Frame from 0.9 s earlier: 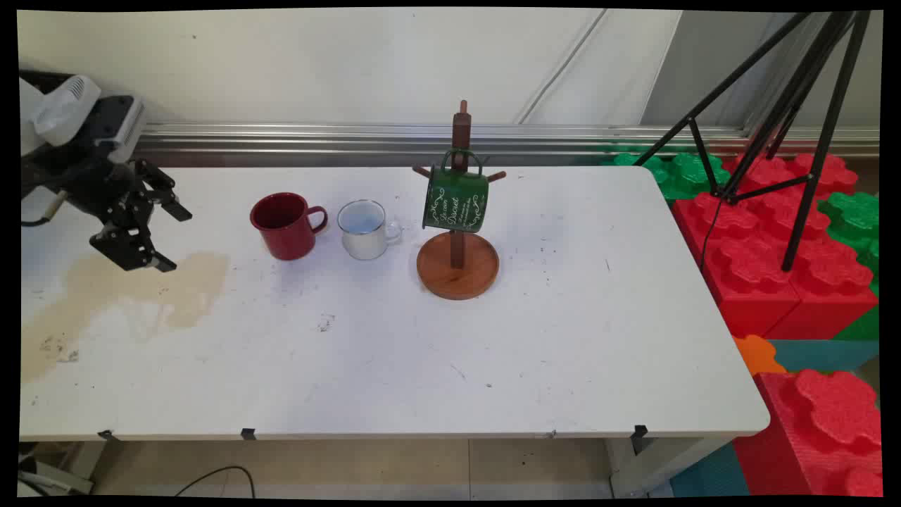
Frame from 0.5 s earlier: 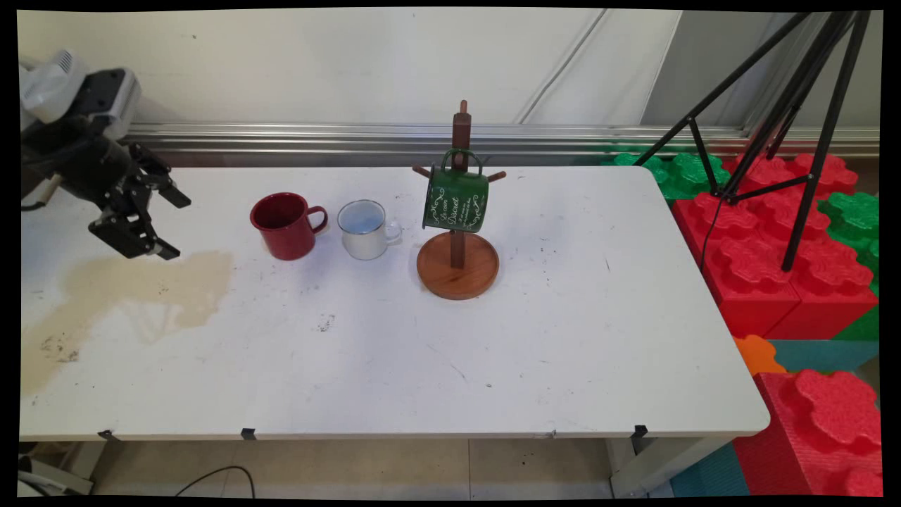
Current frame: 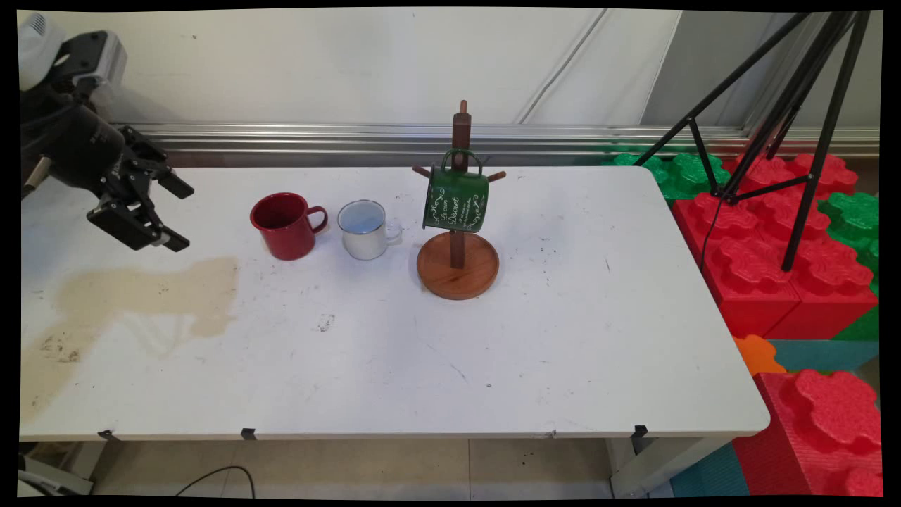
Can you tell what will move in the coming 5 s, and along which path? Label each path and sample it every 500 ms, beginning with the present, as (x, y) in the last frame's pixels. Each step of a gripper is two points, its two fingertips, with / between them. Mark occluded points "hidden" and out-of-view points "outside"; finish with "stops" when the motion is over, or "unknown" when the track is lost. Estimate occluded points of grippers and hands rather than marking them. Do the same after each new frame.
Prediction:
black robot gripper: (187, 245)/(191, 193) (220, 243)/(219, 193) (265, 235)/(259, 186) (324, 223)/(312, 178) (376, 223)/(359, 180) (417, 229)/(398, 185) (446, 237)/(426, 193) (465, 241)/(445, 198) (470, 233)/(458, 209) (468, 225)/(462, 215) (459, 220)/(455, 210)

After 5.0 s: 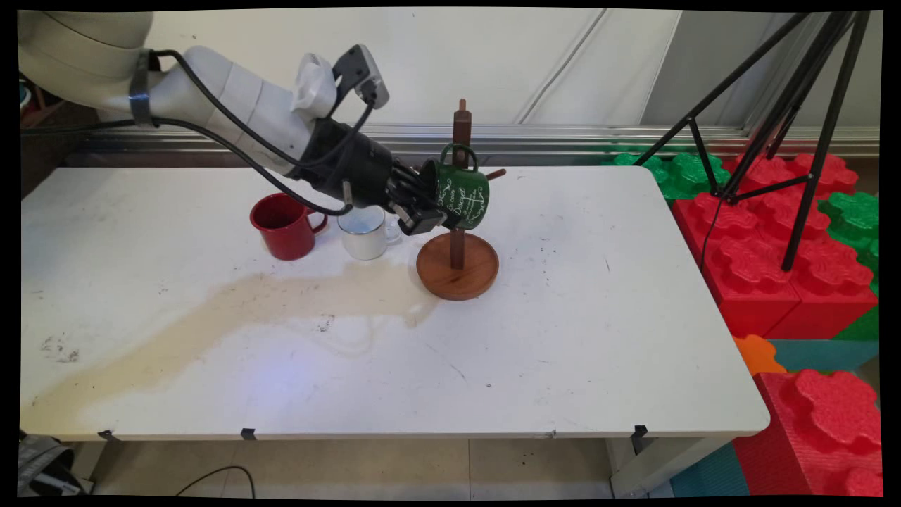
green mug with white lettering: (459, 193) (456, 190) (453, 186) (439, 188) (398, 197) (356, 207) (317, 215) (287, 230) (280, 249) (291, 261) (307, 267)
black robot gripper: (459, 220)/(455, 210) (454, 217)/(449, 207) (450, 215)/(447, 206) (436, 218)/(433, 209) (392, 228)/(390, 218) (347, 237)/(347, 227) (309, 245)/(309, 235) (281, 259)/(281, 249) (276, 275)/(276, 266) (286, 284)/(286, 276) (301, 291)/(301, 282)

